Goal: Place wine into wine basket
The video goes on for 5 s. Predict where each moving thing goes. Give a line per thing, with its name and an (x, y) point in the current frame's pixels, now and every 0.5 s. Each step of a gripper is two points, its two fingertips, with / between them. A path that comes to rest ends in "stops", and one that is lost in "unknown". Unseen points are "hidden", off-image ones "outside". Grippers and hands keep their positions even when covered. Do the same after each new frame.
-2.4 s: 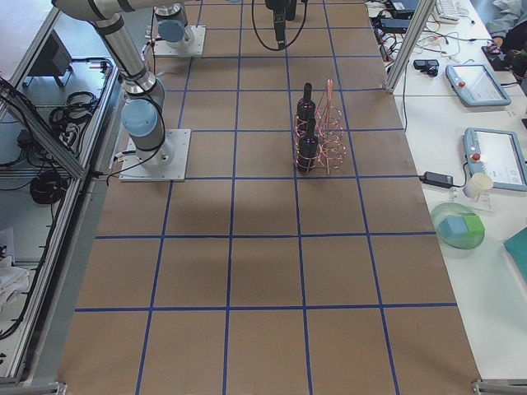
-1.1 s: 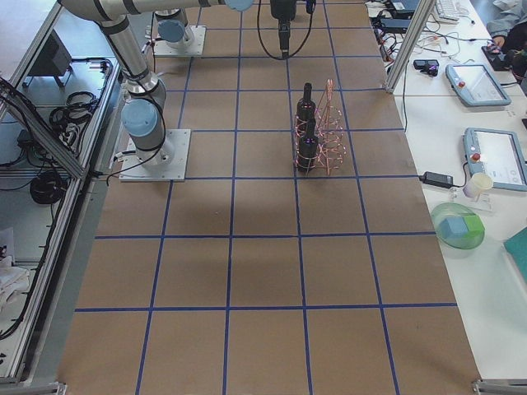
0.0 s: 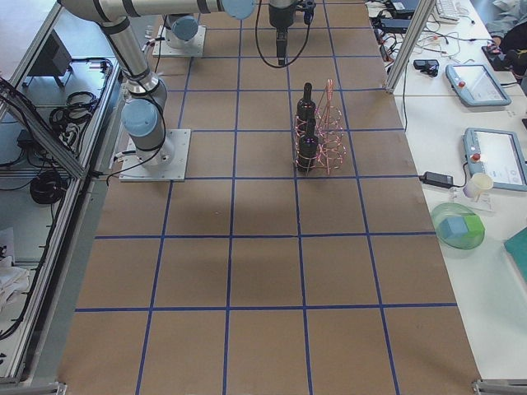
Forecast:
robot's left gripper: outside outside outside outside outside outside outside outside outside (287, 3)/(287, 6) (272, 23)/(271, 26)

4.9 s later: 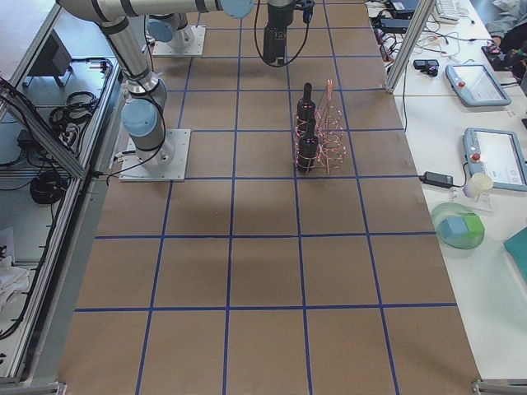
dark wine bottle: (270, 39) (265, 43) (260, 47) (255, 51) (254, 51) (253, 52) (252, 52) stops
robot's left gripper: (275, 19)/(274, 23) (266, 28)/(264, 32) (262, 32)/(261, 36) (259, 35)/(257, 38) (258, 34)/(257, 38) (257, 36)/(256, 39) (259, 28)/(255, 38) (266, 10)/(263, 21) outside outside outside
robot's right gripper: (283, 48)/(281, 65) (283, 48)/(281, 65) (283, 49)/(281, 65) (283, 49)/(282, 65) (283, 50)/(282, 66) (283, 48)/(282, 65) (284, 48)/(283, 65) (284, 49)/(282, 65) (280, 36)/(278, 53) (269, 24)/(261, 38) (264, 20)/(257, 32)

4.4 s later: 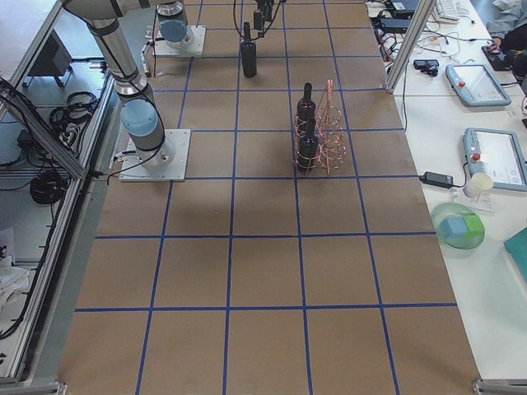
robot's right gripper: (270, 24)/(263, 39) (265, 21)/(257, 33) (256, 19)/(247, 30) (254, 25)/(246, 36) (254, 30)/(247, 39) (252, 33)/(248, 39) (251, 34)/(247, 39) (250, 34)/(247, 38) (252, 32)/(249, 36) (256, 24)/(252, 28) (251, 24)/(248, 28)

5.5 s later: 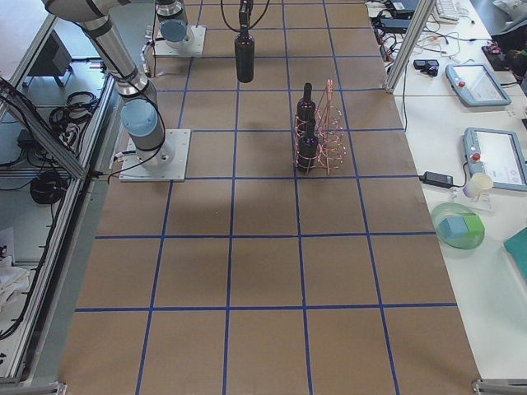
dark wine bottle: (245, 53) (251, 61) (258, 70) (265, 79) (284, 86) (304, 92) (315, 98) (315, 103) (315, 106) stops
robot's right gripper: (247, 28)/(245, 33) (246, 31)/(244, 35) (252, 38)/(251, 43) (265, 49)/(264, 55) (293, 57)/(292, 64) (313, 67)/(312, 74) (319, 77)/(319, 83) (316, 80)/(315, 86) (318, 82)/(318, 88) (320, 84)/(319, 91) (320, 86)/(320, 92)

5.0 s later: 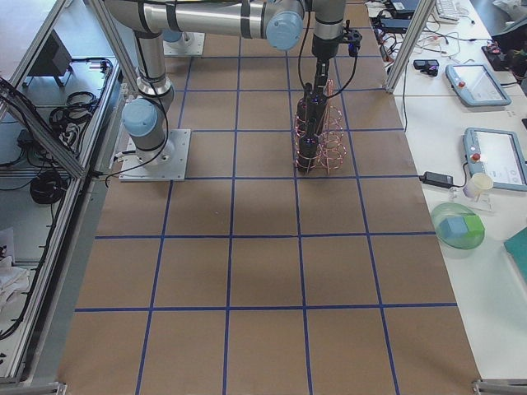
dark wine bottle: (315, 109) (315, 112) (314, 114) (313, 116) (310, 124) (308, 131) stops
robot's right gripper: (320, 86)/(320, 92) (319, 88)/(318, 94) (315, 91)/(315, 97) (318, 94)/(318, 100) (316, 107)/(316, 113) (314, 110)/(314, 117) (313, 91)/(313, 107) (281, 55)/(281, 72) (266, 47)/(265, 64) (269, 40)/(268, 56) (271, 38)/(271, 53)

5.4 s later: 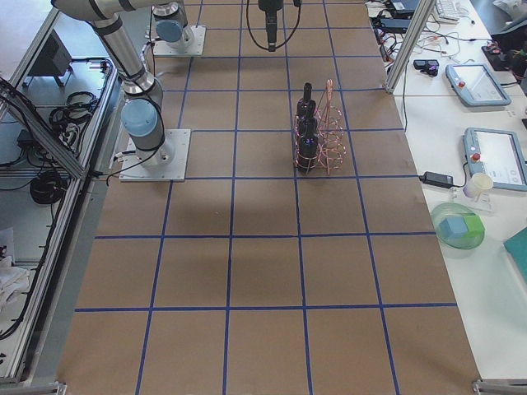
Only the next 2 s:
robot's right gripper: (273, 37)/(273, 51) (275, 36)/(275, 51) (277, 36)/(275, 51) (280, 42)/(278, 57) (280, 45)/(279, 60)

